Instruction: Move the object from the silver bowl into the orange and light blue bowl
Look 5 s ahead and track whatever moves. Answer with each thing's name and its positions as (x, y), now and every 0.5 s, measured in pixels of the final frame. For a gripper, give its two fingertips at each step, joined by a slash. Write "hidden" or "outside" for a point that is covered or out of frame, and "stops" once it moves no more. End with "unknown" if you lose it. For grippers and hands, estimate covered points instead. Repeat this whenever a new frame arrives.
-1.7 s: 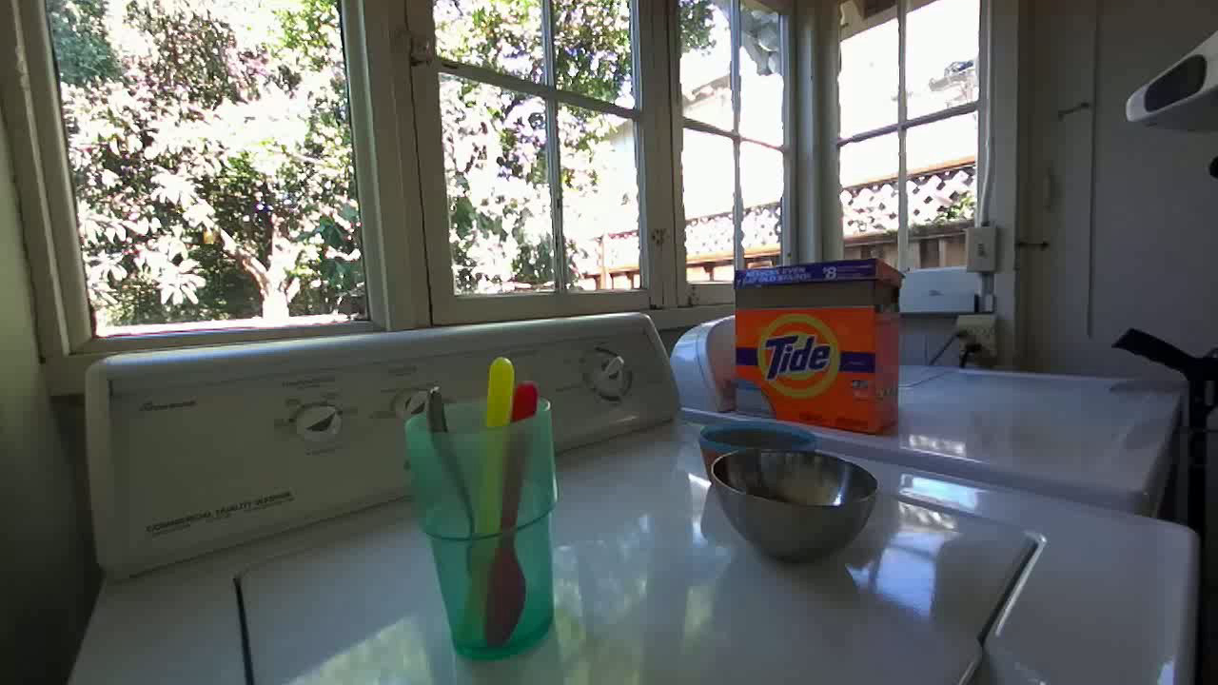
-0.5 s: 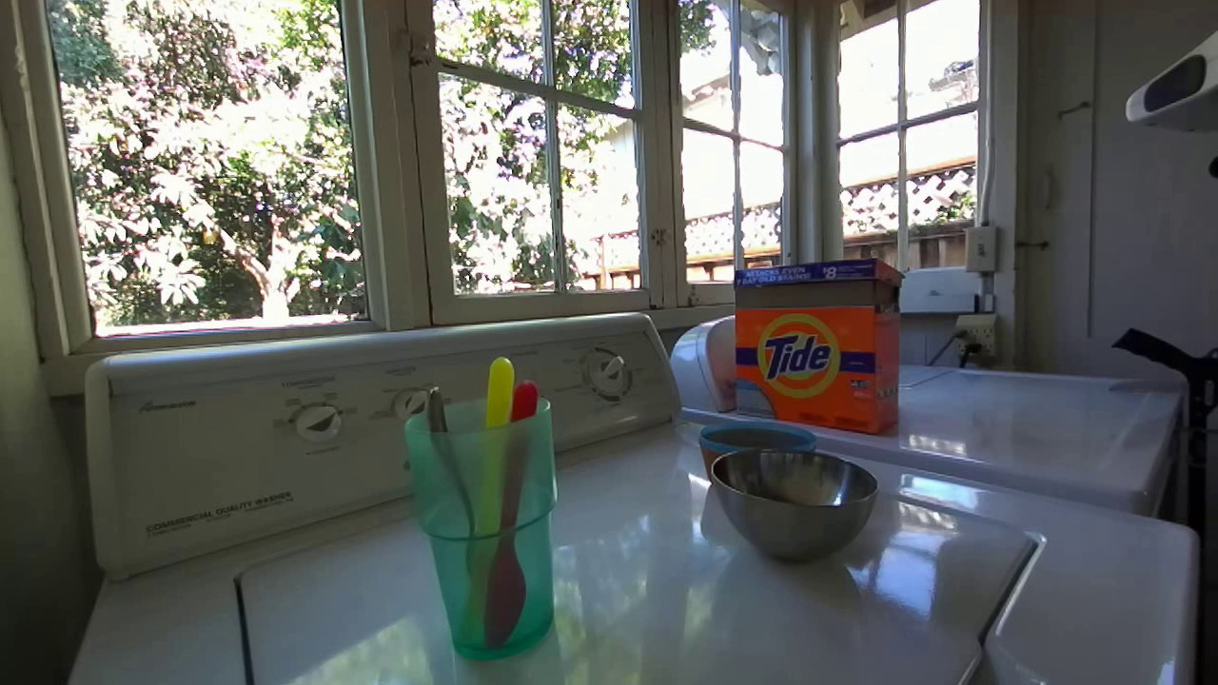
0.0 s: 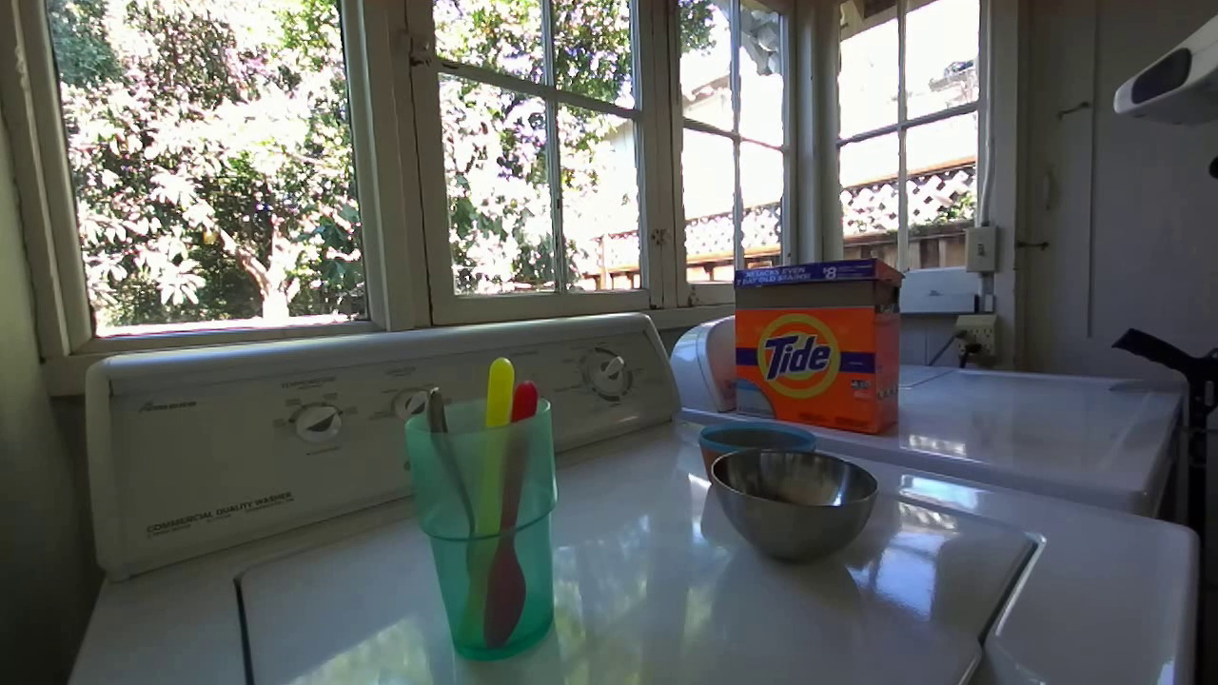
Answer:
silver bowl: (794, 502) (794, 502) (794, 502) (794, 502) (794, 502) (801, 505) (805, 504) (758, 451) (721, 388) (721, 355) (756, 341)
gripper: outside (1061, 356)/(1059, 367) (957, 415)/(924, 430) (938, 422)/(900, 435) (910, 450)/(861, 453) (865, 489)/(833, 495) (838, 496)/(836, 496) (786, 445)/(784, 445) (737, 392)/(735, 392) (751, 366)/(748, 366) (779, 333)/(777, 333)

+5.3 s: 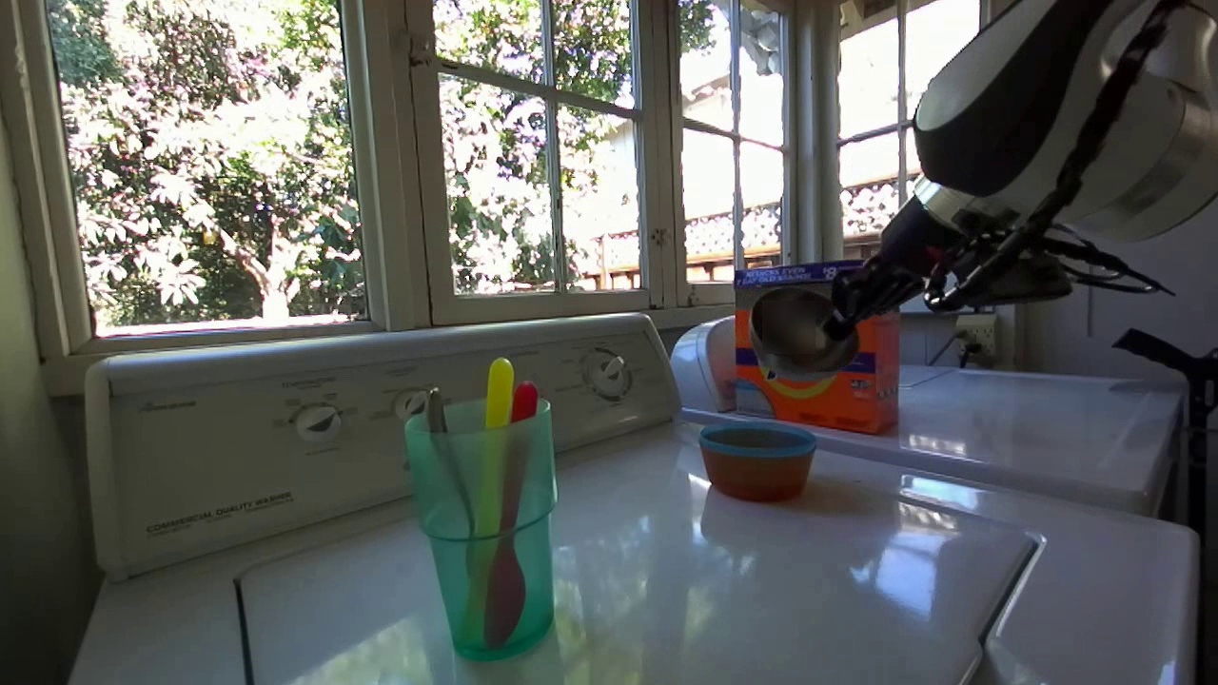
silver bowl: (803, 335) (786, 332) (769, 336) (752, 344) (746, 340) (747, 330) (748, 321) (755, 316) (755, 311) (741, 278) (733, 254)
gripper: (830, 333)/(828, 333) (822, 340)/(819, 341) (796, 308)/(794, 309) (778, 327)/(776, 328) (769, 317)/(767, 319) (772, 306)/(770, 307) (773, 292)/(771, 294) (787, 288)/(785, 290) (786, 288)/(784, 290) (762, 242)/(760, 244) (760, 212)/(758, 214)

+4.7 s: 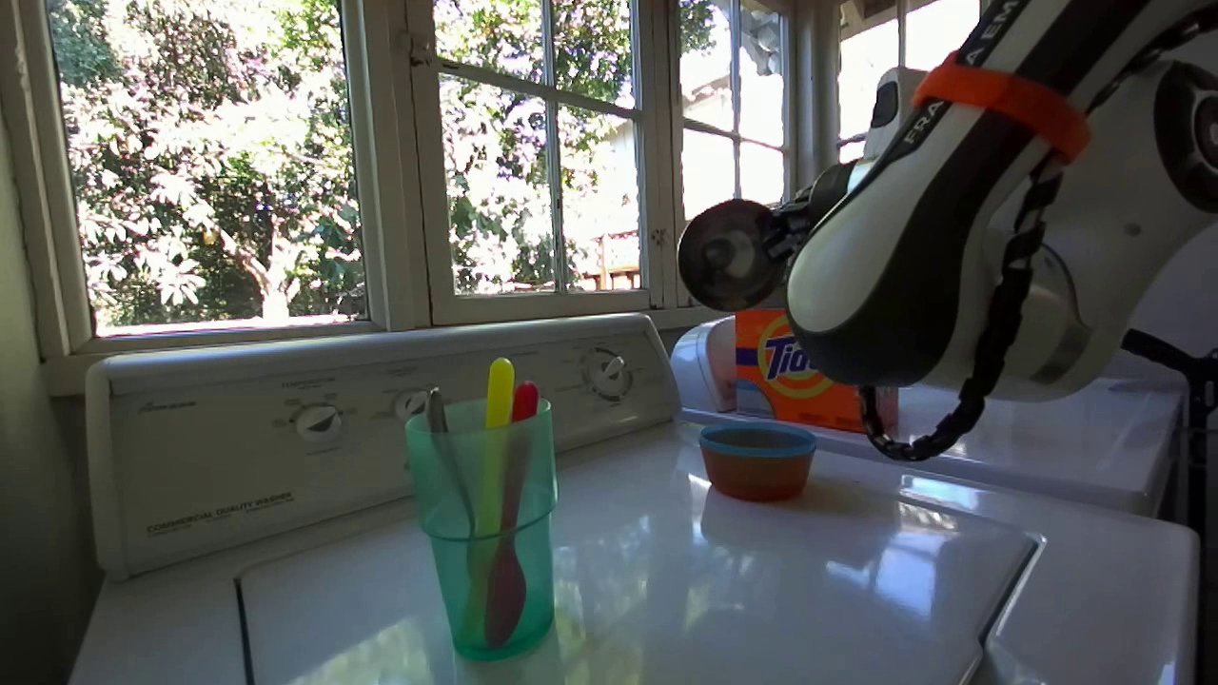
silver bowl: (733, 255) (734, 254) (738, 255) (760, 270) (779, 302) (766, 326) (753, 334) (744, 302) (714, 289) (716, 308) (748, 304)
gripper: (760, 222)/(758, 224) (760, 215)/(758, 217) (764, 220)/(762, 223) (785, 230)/(782, 233) (814, 263)/(812, 265) (795, 292)/(793, 294) (778, 307)/(776, 309) (775, 267)/(772, 270) (740, 265)/(738, 266) (732, 309)/(731, 311) (749, 284)/(749, 285)

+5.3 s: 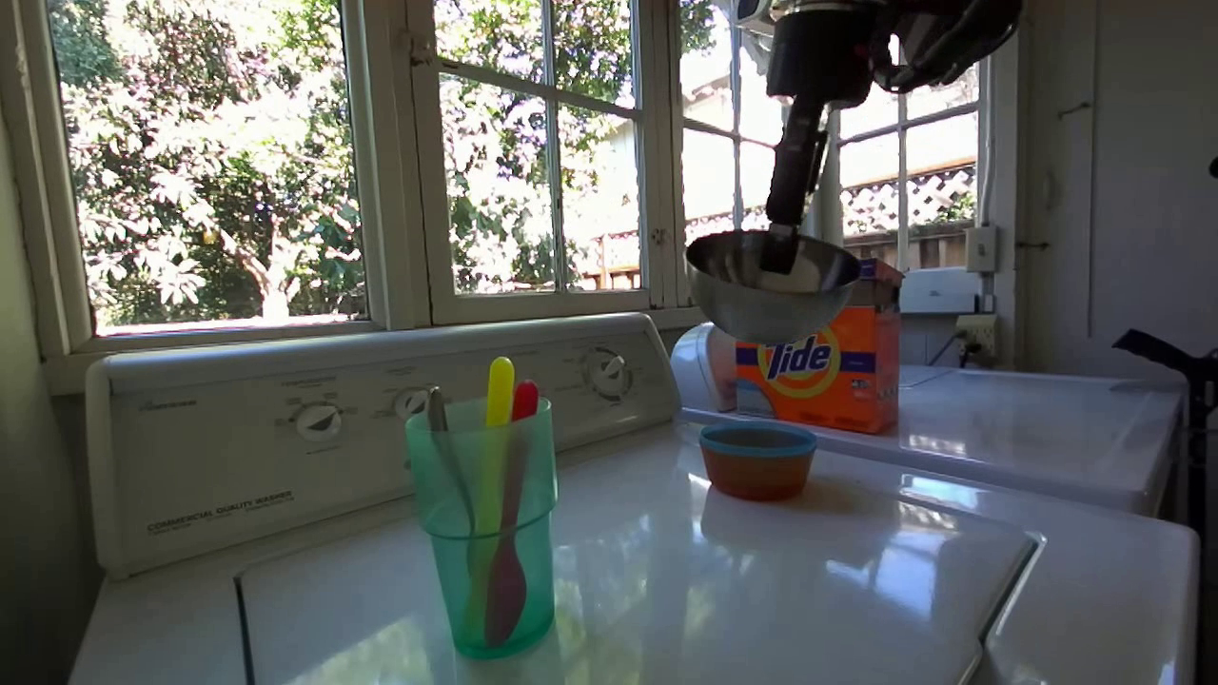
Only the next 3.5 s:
silver bowl: (773, 287) (843, 430) (840, 578) (761, 658) (652, 675) (536, 669) (491, 666) (491, 666)
gripper: (777, 276)/(777, 277) (824, 396)/(825, 397) (828, 564)/(830, 566) (756, 629)/(756, 632) (663, 630)/(662, 634) (582, 630)/(580, 633) (568, 616)/(543, 647) (583, 571)/(541, 617)

